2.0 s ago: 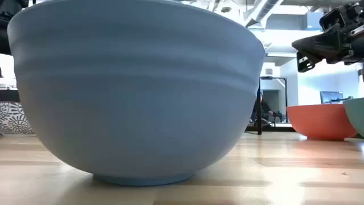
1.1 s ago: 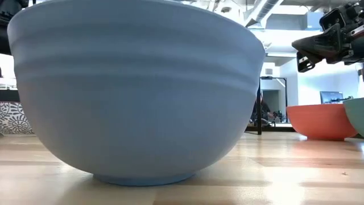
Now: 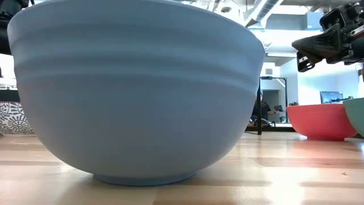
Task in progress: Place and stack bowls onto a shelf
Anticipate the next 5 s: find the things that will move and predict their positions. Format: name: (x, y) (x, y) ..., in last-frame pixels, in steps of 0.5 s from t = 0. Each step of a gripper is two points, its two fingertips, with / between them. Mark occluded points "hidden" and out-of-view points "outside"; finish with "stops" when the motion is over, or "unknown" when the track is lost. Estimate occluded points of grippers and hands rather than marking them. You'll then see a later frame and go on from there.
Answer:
coral red bowl: (323, 121) (323, 121) (323, 121) (323, 121) (323, 121) (323, 121) (323, 121) (317, 121) (310, 121) (299, 85) (292, 64)
robot's left gripper: (100, 55)/(100, 55) (101, 46)/(101, 46) (110, 37)/(110, 37) (127, 14)/(127, 12) (135, 30)/(139, 18) (148, 35)/(152, 23) (156, 41)/(160, 29) (161, 45)/(166, 33) (161, 45)/(166, 33) (168, 41)/(173, 31) (173, 21)/(178, 13)
robot's right gripper: (294, 45)/(292, 46) outside (269, 33)/(269, 35) (269, 55)/(270, 56) (302, 66)/(308, 69) (310, 79)/(318, 80) (319, 89)/(328, 89) (320, 114)/(329, 112) (324, 117)/(325, 117) (328, 80)/(329, 80) (280, 42)/(280, 42)

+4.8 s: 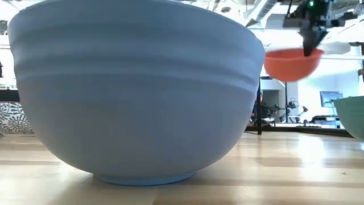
green bowl: (358, 118) (358, 118) (358, 118) (358, 118) (358, 118) (358, 118) (358, 118) (358, 118) (343, 120) (278, 51) (218, 30)
robot's left gripper: (172, 24)/(177, 16) (173, 22)/(178, 13) (170, 26)/(176, 19) (170, 32)/(176, 24) (170, 30)/(175, 22) (166, 26)/(172, 16) (182, 35)/(188, 24) (182, 40)/(190, 25) (179, 44)/(187, 30) (186, 28)/(196, 13) (185, 0)/outside
robot's right gripper: (306, 56)/(307, 56) (248, 36)/(249, 36) (238, 69)/(239, 70) (236, 71)/(239, 71) (233, 58)/(240, 60) (275, 42)/(280, 46) (349, 80)/(347, 84) outside/(361, 118) (339, 113)/(339, 113) (275, 59)/(275, 59) (239, 33)/(240, 33)

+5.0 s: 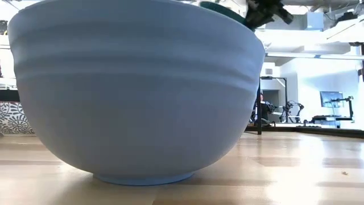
green bowl: (218, 30) (199, 21) (186, 16) (185, 16) (196, 10) (201, 10) (207, 14) (216, 23) (221, 27) (229, 36) hidden
robot's left gripper: (185, 0)/outside (167, 13)/(180, 8) (168, 9)/(174, 9) (172, 14)/(172, 14) (185, 8)/(185, 8) outside outside outside (146, 7)/(155, 0) (145, 20)/(152, 11) (149, 28)/(156, 19)
robot's right gripper: (239, 33)/(240, 33) (218, 18)/(218, 18) (210, 9)/(211, 9) (206, 12)/(210, 10) (207, 6)/(208, 6) (208, 11)/(209, 11) (217, 20)/(218, 21) (225, 27)/(225, 28) (229, 35)/(230, 35) (240, 47)/(240, 47) (229, 61)/(230, 62)

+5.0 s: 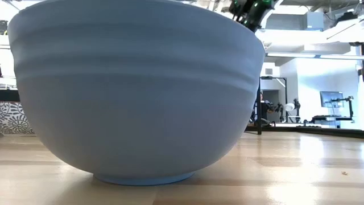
robot's left gripper: (149, 28)/(156, 19) (148, 27)/(155, 19) (147, 27)/(155, 19) (165, 26)/(173, 17) (168, 19)/(176, 7) (188, 15)/outside outside outside outside outside outside
robot's right gripper: (229, 61)/(230, 62) (220, 67)/(224, 69) (224, 52)/(230, 57) (230, 56)/(235, 61) (237, 50)/(241, 54) (269, 20)/(269, 30) (335, 23)/(326, 37) outside outside outside outside

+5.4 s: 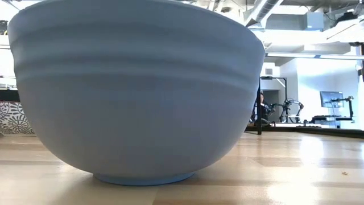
cream bowl: hidden hidden hidden (291, 50) (257, 37) (228, 24) (219, 19) (214, 15) hidden hidden hidden
robot's left gripper: (173, 6)/outside (174, 12)/outside (175, 11)/outside (181, 4)/outside outside (185, 1)/outside outside (195, 13)/(195, 13) (175, 27)/(175, 27) (162, 34)/(166, 30) (161, 19)/(168, 8)
robot's right gripper: outside outside (324, 71)/(324, 71) (271, 48)/(271, 49) (250, 28)/(250, 28) (236, 15)/(236, 15) (224, 2)/(224, 2) (229, 24)/(229, 24) (227, 55)/(228, 55) (226, 54)/(230, 57) (234, 11)/(237, 18)

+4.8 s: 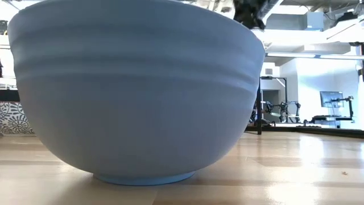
blue-gray ribbed bowl: (136, 89) (136, 89) (135, 89) (124, 83) (171, 64) (204, 14) (218, 1) (216, 9) (219, 2) (227, 1) (231, 5)
robot's left gripper: (162, 28)/(168, 21) (163, 25)/(172, 7) (116, 90)/(124, 82) (117, 101)/(118, 101) (147, 61)/(147, 61) (183, 1)/(183, 1) outside (190, 4)/(190, 4) outside outside outside
robot's right gripper: (229, 29)/(234, 35) (247, 5)/(249, 15) outside/(253, 7) outside outside/(261, 3) outside outside outside outside/(230, 3) (228, 8)/(228, 10) (227, 18)/(227, 19)

